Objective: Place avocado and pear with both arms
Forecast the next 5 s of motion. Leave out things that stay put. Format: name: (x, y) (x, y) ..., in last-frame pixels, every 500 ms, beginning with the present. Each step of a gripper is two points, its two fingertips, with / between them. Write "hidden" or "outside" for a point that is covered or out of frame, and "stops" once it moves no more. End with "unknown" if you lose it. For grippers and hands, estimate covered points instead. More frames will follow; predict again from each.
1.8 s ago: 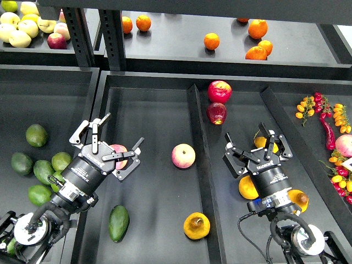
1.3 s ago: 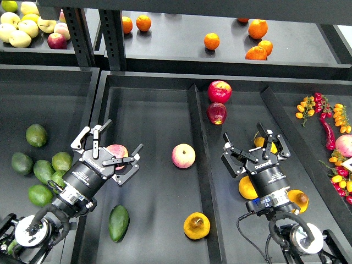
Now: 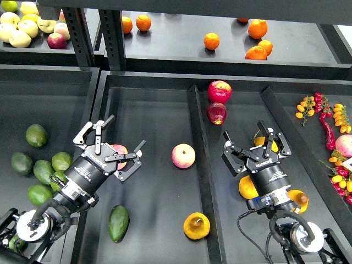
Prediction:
robot's left gripper: (118, 120)/(146, 143) (138, 115)/(162, 144) (160, 131)/(157, 167) (163, 160)/(139, 183) (133, 187)/(104, 197) (134, 201)/(105, 208) (132, 206)/(102, 210) (133, 207)/(104, 213) (134, 217)/(105, 222) (131, 224)/(105, 229) (122, 225)/(116, 226)
robot's right gripper: (256, 128)/(226, 137) (257, 127)/(227, 136) (257, 118)/(227, 126) (267, 109)/(238, 115) (264, 105)/(235, 111) (263, 106)/(234, 112) (263, 104)/(234, 110) (264, 104)/(235, 111) (264, 104)/(235, 111) (263, 104)/(234, 110) (259, 107)/(230, 114)

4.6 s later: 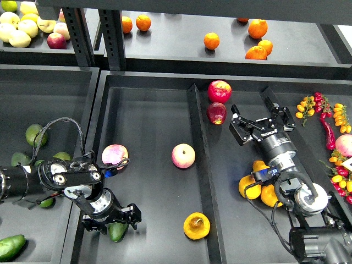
green avocado: (119, 223) (120, 227) (122, 210) (107, 188) (54, 156) (41, 152) (46, 159) (46, 154) (47, 151) stops
robot's left gripper: (129, 225)/(106, 229) (121, 223)/(117, 224) (123, 178)/(120, 179) (57, 117)/(53, 119) (28, 137)/(24, 141) (44, 152)/(37, 159) (50, 155)/(37, 168) (53, 153)/(35, 170) (61, 132)/(43, 155) (75, 87)/(76, 117) (84, 78)/(103, 104)
robot's right gripper: (263, 106)/(233, 112) (259, 107)/(230, 114) (259, 106)/(230, 113) (271, 84)/(240, 90) (275, 76)/(243, 82) (275, 77)/(243, 83) (276, 77)/(244, 83) (275, 79)/(243, 85) (273, 79)/(241, 86) (266, 91)/(236, 98) (263, 104)/(234, 111)

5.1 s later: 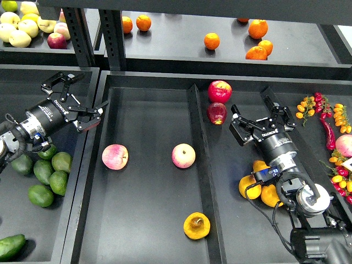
robot's left gripper: (89, 78)/(110, 104) (90, 80)/(119, 99) (107, 115)/(135, 139) (103, 119)/(131, 142) (92, 114)/(123, 134) (94, 115)/(124, 135) (101, 118)/(131, 139) (107, 119)/(137, 141) stops
robot's right gripper: (262, 106)/(233, 113) (256, 114)/(227, 123) (246, 114)/(218, 125) (239, 105)/(216, 129) (215, 151)/(209, 185) (213, 189)/(218, 220) (205, 201)/(214, 231) (198, 208)/(206, 235) (196, 208)/(202, 231) (195, 212)/(199, 228) (195, 214)/(197, 221)

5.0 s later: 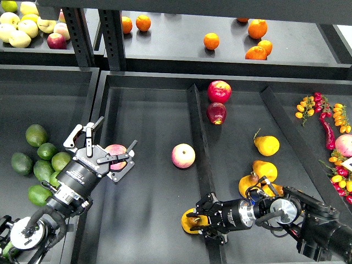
yellow pear: (195, 221) (190, 212) (209, 181) (238, 208) (243, 212) stops
robot's left gripper: (108, 121)/(138, 143) (108, 123)/(137, 144) (108, 124)/(137, 146) (108, 124)/(137, 145) (108, 124)/(137, 146) (108, 126)/(137, 148) (109, 125)/(138, 147) (105, 100)/(135, 120) (94, 96)/(124, 112) (89, 92)/(120, 105) (100, 79)/(131, 95)
robot's right gripper: (195, 214)/(196, 221) (185, 192)/(185, 196) (226, 184)/(226, 188) (241, 208)/(241, 214) (247, 201)/(248, 219) (246, 185)/(247, 211) (230, 132)/(219, 161) (214, 110)/(195, 135) (224, 118)/(200, 138) (251, 118)/(222, 128) (241, 118)/(212, 129)

